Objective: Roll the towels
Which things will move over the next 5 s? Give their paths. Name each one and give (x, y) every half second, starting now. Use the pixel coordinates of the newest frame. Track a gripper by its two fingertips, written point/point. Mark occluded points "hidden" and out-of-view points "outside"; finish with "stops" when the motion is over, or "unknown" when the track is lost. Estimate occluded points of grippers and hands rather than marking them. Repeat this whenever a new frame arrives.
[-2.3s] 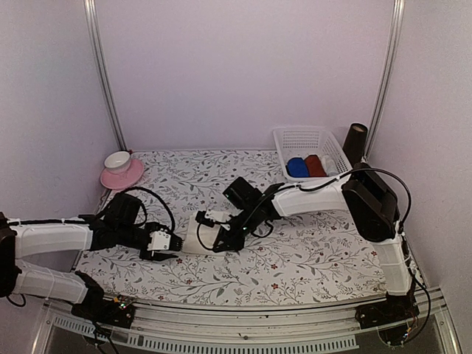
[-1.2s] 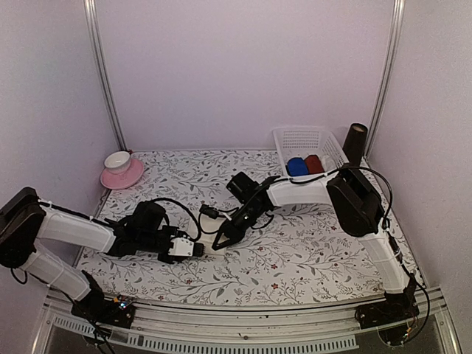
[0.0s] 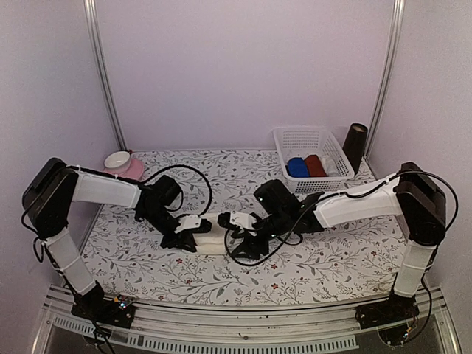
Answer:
robot's left gripper: (195, 249)/(195, 250) (195, 247)/(195, 248) (195, 247)/(194, 249) (193, 241)/(192, 247) (185, 227)/(183, 244) (180, 232)/(179, 253) (189, 235)/(187, 254) (191, 229)/(190, 248) (192, 231)/(191, 249) (193, 232)/(192, 249) (194, 231)/(194, 242)
robot's right gripper: (231, 256)/(232, 238) (215, 265)/(213, 244) (214, 260)/(214, 241) (214, 250)/(215, 242) (212, 248)/(213, 241) (211, 247)/(212, 241) (212, 242)/(215, 234) (212, 241)/(215, 234) (212, 241)/(213, 238) (211, 244)/(212, 240) (210, 246)/(211, 242)

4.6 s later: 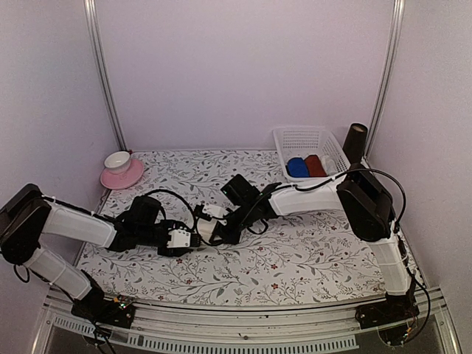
cream towel: (209, 229) (208, 230) (209, 234) (210, 235) (211, 233) (211, 232) (211, 232) (208, 232) (206, 234) (204, 240) (202, 244)
robot's left gripper: (193, 232)/(192, 249) (195, 232)/(195, 241) (198, 241)/(197, 244) (199, 242)/(198, 246) (199, 242)/(198, 245) (199, 242)/(198, 245) (199, 242)/(198, 245) (199, 240)/(197, 245) (188, 220)/(186, 238) (182, 229)/(180, 252) (188, 237)/(184, 259)
robot's right gripper: (211, 244)/(212, 241) (211, 246)/(211, 242) (217, 255)/(220, 241) (235, 258)/(238, 236) (215, 262)/(215, 238) (214, 262)/(215, 239) (214, 258)/(215, 236) (213, 246)/(214, 236) (212, 246)/(212, 239) (209, 257)/(209, 250) (208, 256)/(209, 249)

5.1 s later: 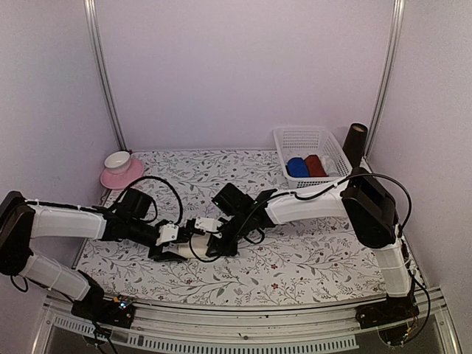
robot's left gripper: (189, 240)/(186, 260) (191, 242)/(189, 258) (192, 248)/(192, 251) (191, 249)/(191, 251) (191, 246)/(191, 248) (191, 245)/(191, 246) (191, 243)/(190, 247) (182, 222)/(182, 236) (183, 224)/(185, 238) (188, 222)/(192, 233) (191, 223)/(194, 232)
robot's right gripper: (208, 255)/(210, 249) (208, 255)/(210, 249) (209, 255)/(211, 247) (225, 260)/(229, 241) (225, 260)/(226, 237) (212, 266)/(211, 243) (208, 259)/(208, 239) (206, 248)/(206, 240) (206, 244)/(205, 235) stops

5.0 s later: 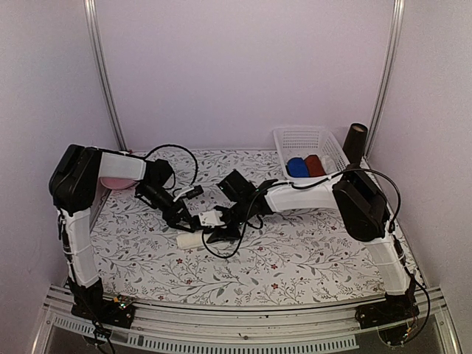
cream towel: (201, 237) (200, 237) (199, 236) (199, 229) (203, 200) (202, 186) (201, 185) (201, 185) (201, 184) stops
robot's left gripper: (191, 223)/(194, 232) (192, 227)/(194, 234) (194, 235)/(195, 239) (195, 236)/(195, 238) (205, 200)/(204, 201) (203, 189)/(200, 190) (203, 190)/(200, 190) (203, 191)/(200, 190) (203, 190)/(200, 189) (203, 189)/(200, 189) (203, 190)/(196, 190)
robot's right gripper: (208, 243)/(206, 235) (208, 241)/(206, 232) (207, 237)/(205, 228) (210, 239)/(209, 221) (220, 195)/(234, 178) (214, 200)/(223, 191) (207, 201)/(209, 190) (206, 199)/(207, 189) (204, 193)/(206, 185) (200, 187)/(202, 182) (200, 183)/(201, 182)

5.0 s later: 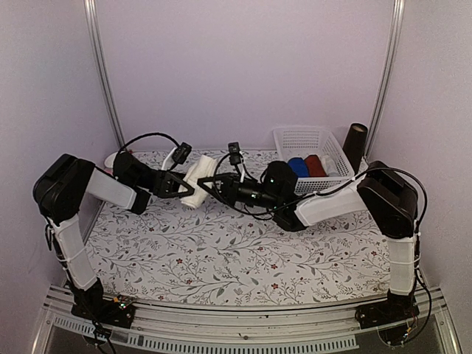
cream towel: (198, 181) (237, 134) (301, 121) (300, 134) (299, 146) (298, 158) (303, 163) (304, 163) (307, 160) (311, 164) (311, 166)
robot's left gripper: (205, 192)/(194, 191) (213, 189)/(201, 182) (218, 178)/(202, 175) (195, 131)/(198, 150) (187, 165)/(200, 185) (186, 167)/(199, 188) (188, 175)/(201, 195) (188, 177)/(201, 196) (189, 178)/(202, 197) stops
robot's right gripper: (200, 181)/(201, 180) (239, 133)/(242, 132) (300, 120)/(303, 120) (306, 123)/(308, 123) (297, 150)/(298, 151) (301, 157)/(302, 158) (304, 163)/(307, 165) (306, 163)/(309, 165) (311, 163)/(313, 163) (313, 165)/(320, 166) (312, 169)/(321, 168)

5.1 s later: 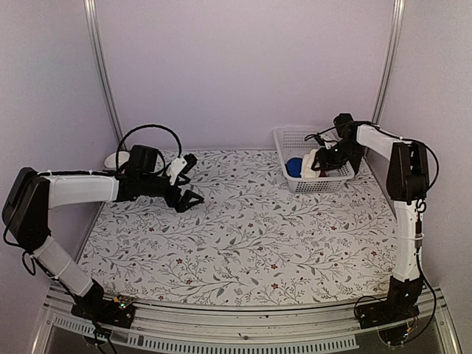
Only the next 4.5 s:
cream towel: (311, 166) (306, 163) (302, 163) (306, 164) (314, 167) (318, 168) (317, 167) (315, 166) (310, 166) (310, 167)
robot's right gripper: (312, 169)/(321, 169) (308, 163)/(314, 163) (303, 163)/(307, 164) (309, 163)/(311, 164) (318, 170)/(320, 170) (323, 169)/(326, 169) (323, 168)/(328, 167) (313, 165)/(318, 164) (305, 165)/(311, 163) (301, 168)/(312, 163)

